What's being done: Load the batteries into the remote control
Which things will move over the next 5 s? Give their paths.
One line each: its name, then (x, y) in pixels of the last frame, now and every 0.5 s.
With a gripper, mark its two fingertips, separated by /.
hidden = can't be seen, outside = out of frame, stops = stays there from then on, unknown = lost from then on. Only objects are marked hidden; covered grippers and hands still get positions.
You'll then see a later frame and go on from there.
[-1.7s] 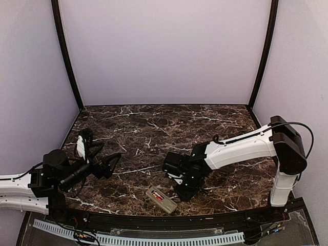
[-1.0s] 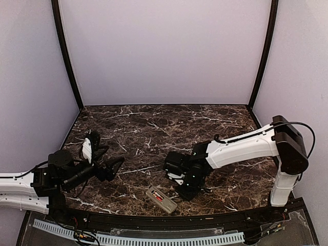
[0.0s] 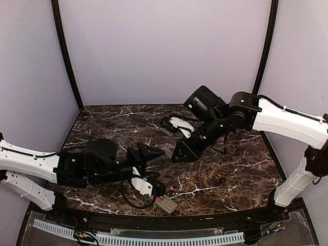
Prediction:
grey battery cover: (169, 153) (168, 155) (167, 156) (167, 155) (167, 139) (165, 119) (165, 112) (169, 111) (174, 111) (182, 111) (183, 110)
robot's left gripper: (164, 152)/(160, 173) (164, 144)/(162, 159) (165, 150)/(164, 154) (164, 153)/(164, 153) (166, 147)/(166, 147) (165, 121)/(165, 122) (167, 120)/(167, 120) (166, 117)/(167, 118) (159, 103)/(174, 126) (172, 102)/(190, 122) (171, 105)/(188, 121)
robot's right gripper: (173, 161)/(175, 158) (169, 163)/(172, 159) (169, 162)/(171, 158) (168, 163)/(172, 157) (206, 142)/(203, 111) (173, 130)/(170, 108) (168, 119)/(167, 110) (162, 112)/(162, 112) (175, 106)/(175, 105) (181, 110)/(181, 110) (182, 108)/(182, 108)

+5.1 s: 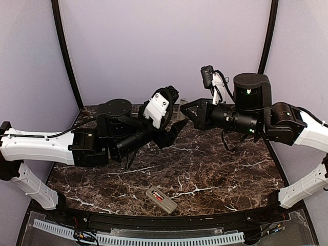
grey battery cover: (182, 110) (179, 110) (177, 109) (177, 117) (176, 126) (176, 131) (175, 130) (175, 127) hidden hidden hidden
robot's left gripper: (171, 105)/(187, 121) (174, 108)/(185, 118) (176, 109)/(181, 114) (175, 115)/(180, 121) (180, 129)/(181, 139) (180, 132)/(181, 142) (180, 131)/(181, 141) (178, 120)/(182, 149) (128, 148)/(142, 157) (105, 170)/(118, 171) (104, 172)/(118, 174)
robot's right gripper: (181, 107)/(182, 107) (178, 109)/(178, 109) (176, 107)/(176, 107) (181, 113)/(191, 104) (185, 142)/(181, 107) (175, 136)/(171, 118) (174, 134)/(170, 119) (171, 127)/(170, 120) (156, 143)/(159, 140) (145, 191)/(149, 188) (147, 189)/(151, 186)

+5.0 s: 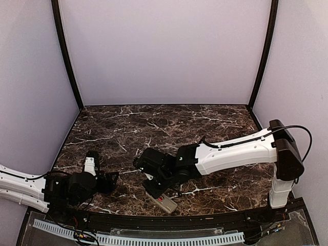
grey battery cover: hidden hidden (132, 141) hidden hidden hidden hidden hidden (171, 168) hidden hidden
robot's left gripper: (104, 172)/(118, 173) (105, 172)/(120, 173) (102, 158)/(121, 159) (122, 138)/(140, 138) (127, 140)/(141, 140) (134, 141)/(140, 141) (156, 155)/(161, 155) (165, 165)/(174, 166) (131, 149)/(144, 150) (123, 155)/(135, 156) (123, 155)/(136, 155)
robot's right gripper: (148, 190)/(151, 187) (151, 191)/(151, 191) (157, 175)/(159, 173) (172, 170)/(180, 165) (174, 169)/(182, 165) (175, 168)/(183, 163) (178, 166)/(186, 161) (190, 161)/(202, 158) (168, 163)/(184, 161) (169, 167)/(184, 164) (177, 175)/(192, 170)

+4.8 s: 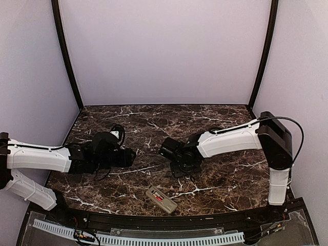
robot's left gripper: (123, 154)/(135, 155) (123, 155)/(136, 156) (123, 154)/(136, 155) (123, 155)/(135, 156) (122, 156)/(134, 157) (115, 160)/(127, 161) (113, 162)/(125, 163) stops
robot's right gripper: (177, 173)/(192, 169) (174, 174)/(188, 167) (175, 171)/(184, 168) (175, 169)/(179, 168) (174, 171)/(178, 169) (153, 185)/(156, 183) (148, 192)/(151, 188) (151, 192)/(155, 189) (152, 193)/(155, 190) (152, 193)/(156, 190) (154, 195)/(157, 192)

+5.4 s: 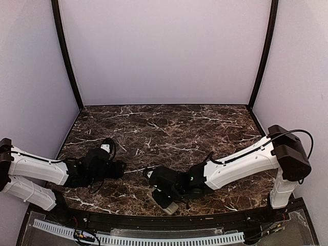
grey remote control: (162, 201) (162, 201) (162, 201) (162, 201) (162, 201) (162, 201) (163, 201) (159, 169) (154, 122) (150, 125) (146, 128)
grey battery cover: hidden hidden (159, 198) (159, 198) (159, 198) (159, 198) hidden hidden (154, 111) (150, 114) (146, 117)
robot's left gripper: (114, 164)/(126, 164) (114, 164)/(126, 165) (114, 163)/(126, 164) (114, 162)/(126, 163) (114, 162)/(126, 163) (111, 158)/(124, 159) (103, 153)/(116, 153) (106, 155)/(117, 157) (134, 142)/(138, 160) (156, 131)/(152, 151) (156, 129)/(154, 140)
robot's right gripper: (154, 197)/(159, 193) (153, 200)/(161, 192) (152, 191)/(152, 191) (152, 189)/(152, 189) (155, 194)/(155, 194) (140, 189)/(158, 174) (152, 204)/(166, 191) (155, 199)/(163, 191) (146, 119)/(153, 111) (138, 124)/(141, 114) (139, 129)/(143, 119)

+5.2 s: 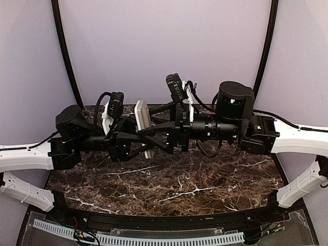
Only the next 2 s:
grey remote control: (145, 129) (144, 150) (144, 172) (147, 174) (149, 175)
robot's left gripper: (156, 130)/(154, 141) (143, 146)/(151, 153) (138, 172)/(145, 180) (141, 172)/(152, 186) (94, 129)/(114, 131)
robot's right gripper: (139, 133)/(145, 116) (175, 113)/(193, 106) (190, 137)/(211, 135) (195, 145)/(215, 144) (235, 134)/(249, 141)

